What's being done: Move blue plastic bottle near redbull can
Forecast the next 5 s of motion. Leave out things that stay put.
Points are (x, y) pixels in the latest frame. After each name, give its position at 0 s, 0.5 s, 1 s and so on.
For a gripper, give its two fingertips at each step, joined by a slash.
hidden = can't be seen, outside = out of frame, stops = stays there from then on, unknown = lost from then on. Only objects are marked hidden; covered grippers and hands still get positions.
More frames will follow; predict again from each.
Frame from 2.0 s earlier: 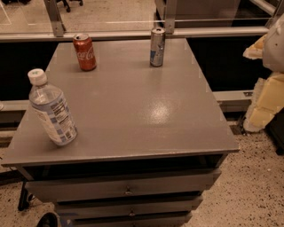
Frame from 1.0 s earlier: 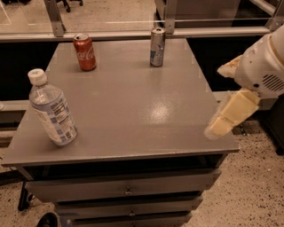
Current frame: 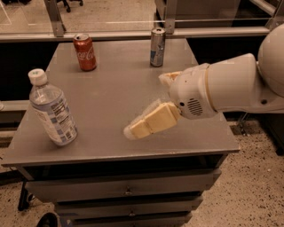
clear plastic bottle with blue label: (53, 110) (53, 110) (53, 110) (53, 110) (53, 110) (53, 110) (53, 110) (52, 113) (63, 111) (97, 93) (113, 85)
robot gripper: (127, 133)/(160, 78) (127, 132)/(160, 76) (109, 132)/(144, 78) (82, 132)/(118, 82) (50, 131)/(89, 82) (33, 139)/(74, 87) (23, 141)/(59, 94) (32, 132)/(57, 102) (47, 124)/(69, 102) (83, 107)/(104, 87) (99, 99)/(120, 80)

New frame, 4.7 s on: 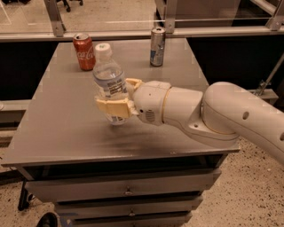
clear plastic bottle with blue label: (111, 86) (114, 84) (136, 69) (167, 48) (176, 41) (173, 41) (172, 42) (174, 44) (179, 47) stops
robot gripper: (96, 101)/(118, 82) (100, 99)/(121, 79) (122, 83)/(142, 64) (153, 61)/(174, 44) (162, 53)/(182, 38) (158, 53)/(179, 38) (158, 53)/(177, 40) (161, 53)/(179, 42) (167, 54)/(183, 44) stops

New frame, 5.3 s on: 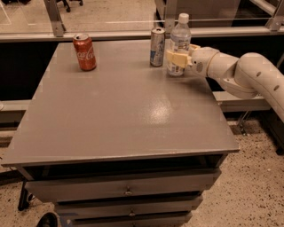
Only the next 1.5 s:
robot gripper: (167, 54)/(184, 45) (162, 61)/(186, 46) (162, 68)/(194, 49) (173, 73)/(206, 49)

